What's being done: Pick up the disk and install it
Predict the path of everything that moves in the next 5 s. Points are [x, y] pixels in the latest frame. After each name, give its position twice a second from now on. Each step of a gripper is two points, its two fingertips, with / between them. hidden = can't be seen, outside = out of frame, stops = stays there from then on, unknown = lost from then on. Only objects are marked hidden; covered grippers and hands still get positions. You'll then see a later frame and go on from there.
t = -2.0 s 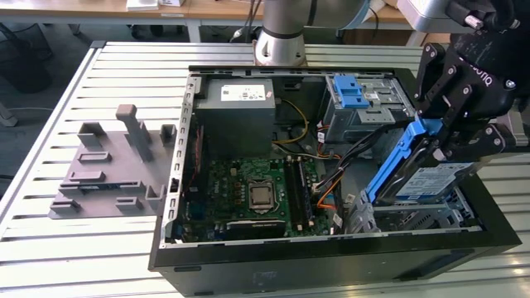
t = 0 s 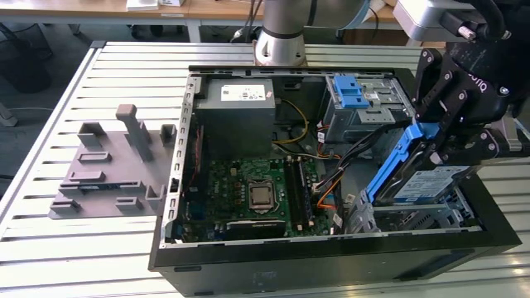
hard disk in blue caddy: [431, 167] [430, 169] [429, 171] [427, 173] [426, 175] [423, 177] [421, 179] [419, 182] [417, 184] [415, 186] [414, 187]
gripper: [413, 145]/[422, 164] [412, 147]/[421, 166] [410, 149]/[419, 168] [408, 151]/[417, 170] [407, 154]/[415, 173] [405, 156]/[413, 175] [403, 159]/[412, 178] [402, 162]/[410, 180] [400, 164]/[408, 183] [398, 166]/[406, 185] [397, 169]/[404, 187]

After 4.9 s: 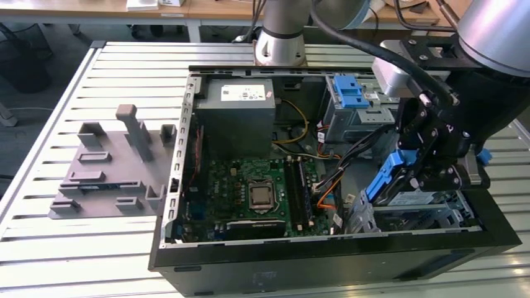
hard disk in blue caddy: [414, 187] [412, 189] [411, 190] [410, 191] [409, 193] [404, 198] [399, 203] [395, 208] [390, 214] stops
gripper: [397, 168]/[405, 187] [396, 170]/[403, 189] [395, 172]/[402, 190] [395, 172]/[402, 190] [394, 173]/[401, 191] [392, 175]/[399, 193] [391, 176]/[398, 194] [391, 177]/[398, 195] [390, 172]/[400, 199] [390, 172]/[400, 199] [392, 179]/[397, 193]

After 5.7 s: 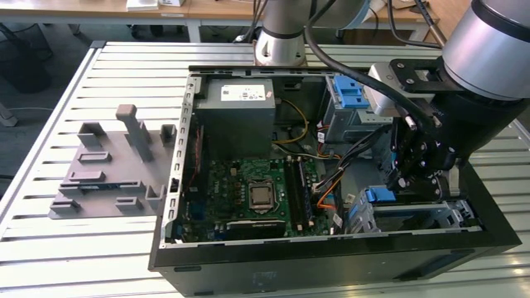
gripper: [394, 186]/[394, 186] [394, 186]/[394, 186] [394, 186]/[394, 186] [395, 186]/[395, 186] [400, 185]/[400, 186] [407, 185]/[407, 185] [412, 185]/[412, 185] [414, 184]/[414, 185] [415, 184]/[415, 184] [418, 181]/[418, 181] [421, 179]/[421, 179]

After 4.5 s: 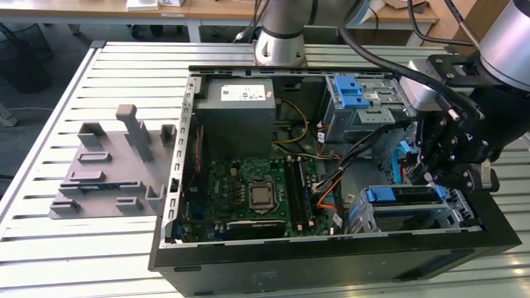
gripper: [418, 181]/[418, 181] [421, 179]/[421, 179] [425, 177]/[425, 177] [426, 174]/[426, 174] [426, 169]/[426, 170] [425, 168]/[426, 169] [423, 164]/[427, 173] [422, 163]/[428, 176] stops

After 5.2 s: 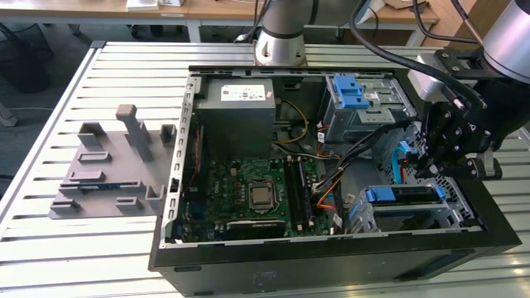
gripper: [421, 168]/[425, 176] [423, 171]/[425, 175] [425, 176]/[427, 180] [423, 175]/[425, 178] [423, 177]/[424, 180] [422, 180]/[424, 183] [422, 180]/[423, 184] stops

